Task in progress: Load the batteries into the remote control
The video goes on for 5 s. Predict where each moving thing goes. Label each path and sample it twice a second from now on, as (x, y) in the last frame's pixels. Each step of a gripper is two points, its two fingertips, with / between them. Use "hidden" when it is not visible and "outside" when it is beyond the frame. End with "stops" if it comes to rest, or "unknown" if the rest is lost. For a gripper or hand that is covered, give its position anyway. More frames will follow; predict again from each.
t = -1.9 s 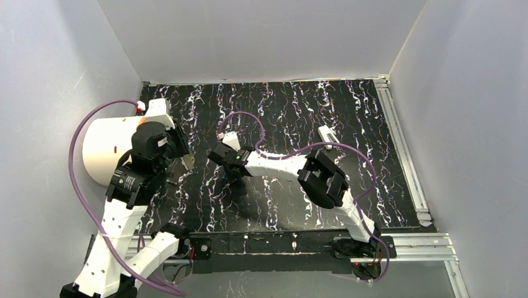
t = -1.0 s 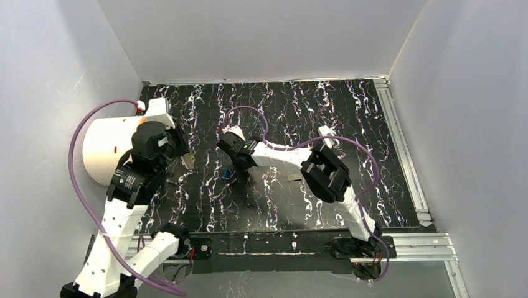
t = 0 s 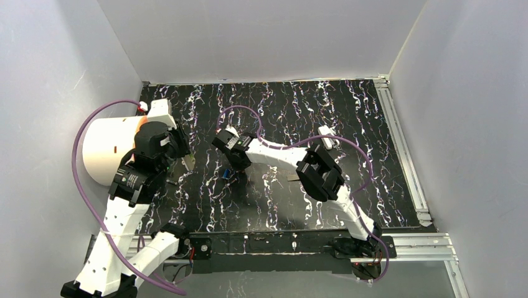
white and beige remote control: (186, 157) (200, 158) (226, 151) (251, 143) (267, 139) (267, 140) (267, 141) (266, 142) (266, 142) (267, 139) (268, 132)
robot's left gripper: (183, 137)/(187, 136) (199, 140)/(203, 139) (243, 136)/(246, 135) (267, 128)/(268, 126) (271, 129)/(271, 127) (271, 127)/(271, 125) (271, 129)/(271, 127) (270, 130)/(270, 128) (270, 130)/(270, 128) (270, 129)/(270, 127) (268, 117)/(268, 115)
robot's right gripper: (241, 169)/(242, 169) (259, 168)/(261, 167) (267, 142)/(269, 142) (273, 136)/(275, 135) (271, 143)/(273, 142) (269, 145)/(271, 145) (271, 148)/(273, 147) (271, 145)/(274, 145) (269, 145)/(274, 144) (264, 139)/(276, 138) (281, 126)/(295, 133)

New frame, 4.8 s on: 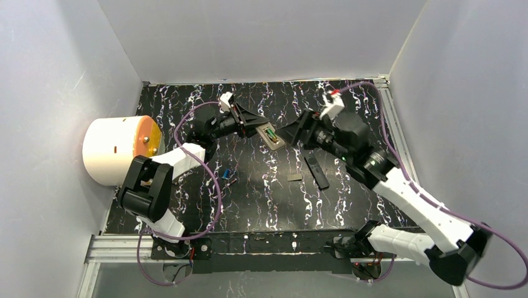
white and beige remote control: (268, 134) (267, 128) (267, 121) (267, 121) (267, 121) (267, 122) (264, 124) (256, 136) (246, 151) stops
green battery: (271, 135) (270, 128) (269, 120) (269, 120) (270, 121) (269, 121) (266, 124) (259, 137) (250, 153) stops
robot's left gripper: (269, 124)/(269, 121) (268, 112)/(267, 109) (267, 109)/(266, 105) (267, 109)/(266, 106) (268, 110)/(267, 107) (268, 111)/(268, 108) (267, 112)/(267, 109) (252, 121)/(253, 119) (244, 139)/(245, 138) stops
robot's right gripper: (276, 130)/(291, 132) (275, 118)/(281, 129) (274, 116)/(275, 123) (272, 119)/(273, 124) (271, 119)/(274, 129) (272, 121)/(273, 126) (267, 122)/(274, 132) (283, 120)/(296, 127) (297, 159)/(309, 160) (299, 165)/(304, 165) (297, 170)/(302, 169)

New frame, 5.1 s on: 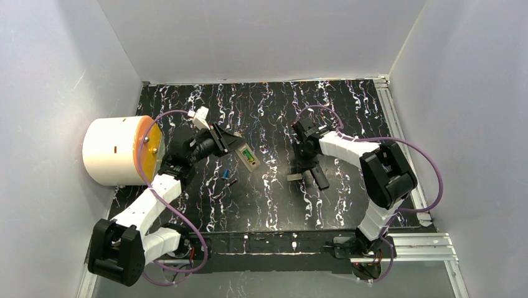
beige battery cover: (295, 177) (295, 184) (292, 189) (289, 189) hidden hidden hidden hidden (257, 158) stops
robot's left gripper: (244, 141)/(246, 140) (245, 142)/(247, 141) (245, 142)/(247, 141) (244, 143)/(246, 143) (244, 143)/(245, 142) (243, 143)/(245, 142) (250, 145)/(252, 144) (254, 140)/(256, 139) stops
robot's right gripper: (297, 171)/(301, 170) (297, 179)/(301, 178) (291, 185)/(306, 182) (290, 194)/(303, 188) (295, 194)/(303, 190) (295, 194)/(300, 190) (283, 176)/(288, 173) (264, 167)/(269, 164) stops

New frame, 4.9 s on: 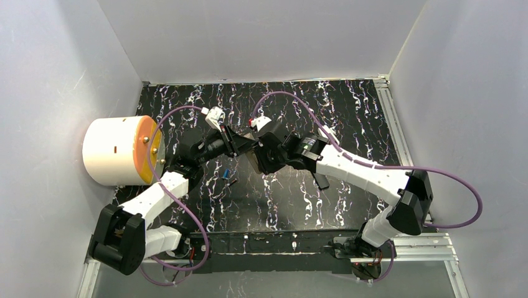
white and beige remote control: (253, 156) (254, 158) (254, 159) (254, 162) (254, 163) (255, 162) (255, 160) (257, 150) (257, 147) stops
beige battery cover: (256, 159) (256, 160) hidden hidden hidden hidden (257, 163) (259, 151) (261, 149) stops
robot's left gripper: (256, 142)/(257, 142) (257, 143)/(258, 143) (256, 145)/(258, 145) (256, 148)/(258, 148) (258, 149)/(259, 148) (257, 149)/(258, 148) (256, 147)/(257, 145) (258, 138)/(258, 136) (257, 134)/(258, 132) (257, 131)/(257, 129) (257, 128)/(257, 126)
robot's right gripper: (260, 168)/(266, 165) (261, 168)/(267, 165) (260, 168)/(266, 165) (258, 172)/(264, 169) (260, 172)/(266, 169) (258, 173)/(267, 168) (248, 173)/(269, 163) (261, 159)/(280, 158) (263, 140)/(271, 147) (267, 138)/(274, 148) (262, 143)/(269, 151)

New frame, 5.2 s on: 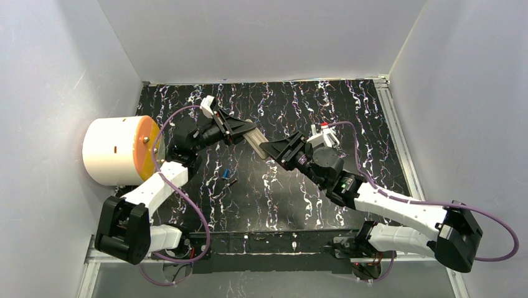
white and beige remote control: (257, 142) (256, 142) (255, 144) (256, 147) (256, 149) (265, 130) hidden hidden hidden (301, 134) (301, 134)
robot's left gripper: (257, 128)/(256, 126) (256, 128)/(256, 126) (256, 130)/(256, 128) (259, 132)/(259, 131) (259, 134)/(259, 133) (247, 135)/(256, 126) (232, 154)/(246, 145) (232, 155)/(246, 146) (231, 156)/(246, 147) (229, 157)/(244, 148) (227, 152)/(243, 143)
robot's right gripper: (262, 143)/(267, 150) (260, 143)/(264, 148) (258, 141)/(263, 150) (255, 141)/(261, 139) (253, 152)/(254, 152) (262, 137)/(267, 137) (291, 133)/(297, 131) (303, 131)/(307, 128) (300, 138)/(308, 133) (293, 141)/(308, 135) (310, 172)/(331, 169)

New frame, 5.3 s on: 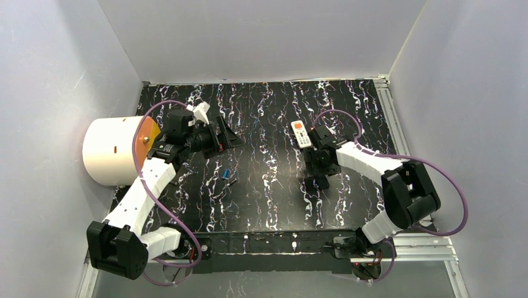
slim black remote control: (317, 172) (316, 173) (312, 173) (275, 149) (260, 157) (254, 161) (252, 159) (246, 155) (246, 145) (246, 126) (247, 129)
robot's left gripper: (229, 150)/(244, 142) (230, 149)/(245, 141) (229, 152)/(244, 142) (242, 150)/(252, 142) (255, 146)/(262, 141) (261, 147)/(263, 145) (254, 144)/(257, 141) (244, 146)/(249, 141) (242, 144)/(253, 134) (253, 131)/(255, 128) (253, 131)/(254, 130)
robot's right gripper: (310, 176)/(328, 174) (312, 178)/(323, 176) (308, 180)/(318, 178) (271, 153)/(275, 156) (259, 160)/(260, 161) (253, 162)/(254, 164) (246, 157)/(255, 155) (245, 170)/(249, 168) (249, 160)/(252, 159) (243, 152)/(243, 152) (246, 155)/(245, 156)

